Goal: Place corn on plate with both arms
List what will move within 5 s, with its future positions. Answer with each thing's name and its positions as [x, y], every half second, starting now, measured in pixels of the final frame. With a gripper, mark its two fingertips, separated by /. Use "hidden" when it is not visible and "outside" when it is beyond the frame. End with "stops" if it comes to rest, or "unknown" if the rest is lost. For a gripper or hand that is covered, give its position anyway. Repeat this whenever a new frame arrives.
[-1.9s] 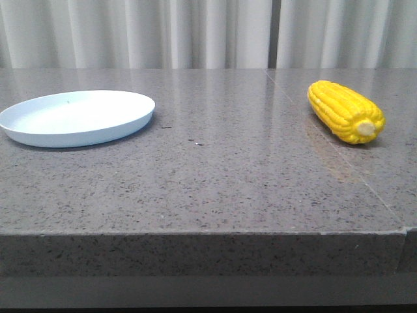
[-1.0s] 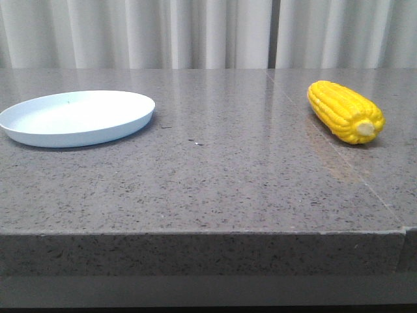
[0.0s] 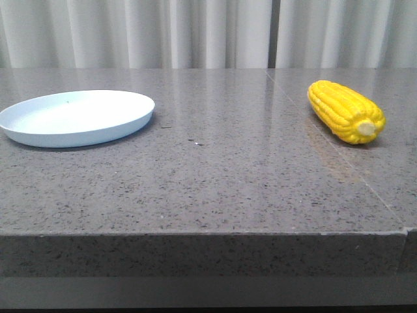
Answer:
light blue plate: [77, 118] [77, 118] [77, 118] [77, 118] [77, 118] [77, 118] [85, 118] [111, 109] [179, 101] [191, 127] [192, 128]
robot's left gripper: outside outside outside outside outside outside/[39, 106] [8, 110]/[24, 110] [36, 93]/[38, 93] [121, 84]/[122, 83] [124, 94]/[133, 92] [49, 20]/[58, 20]

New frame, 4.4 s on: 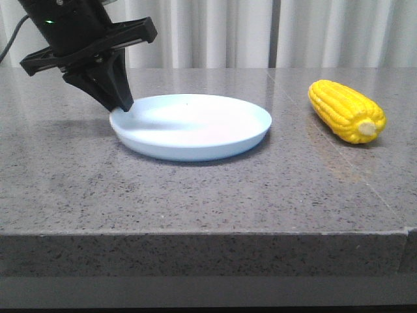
yellow corn cob: [346, 112] [346, 112] [346, 112] [346, 112] [346, 112] [346, 112] [347, 102] [307, 75] [224, 73] [209, 111] [208, 113]
robot's left gripper: [126, 94]/[132, 93] [70, 32]/[82, 32] outside outside outside stops
robot's right gripper: outside outside outside outside outside [345, 82]/[400, 94] [320, 125]/[354, 133] [291, 78]/[322, 86] [195, 93]/[228, 93] [188, 123]/[228, 120] [187, 87]/[233, 86]

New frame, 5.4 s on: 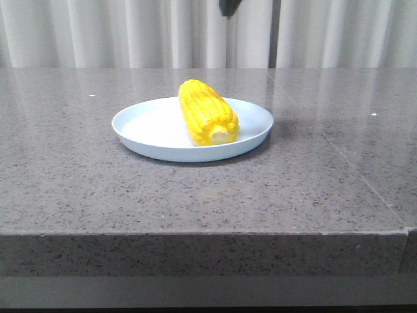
robot's right gripper: [232, 27]/[232, 27] [382, 9]/[382, 9] outside outside outside outside outside outside outside outside outside

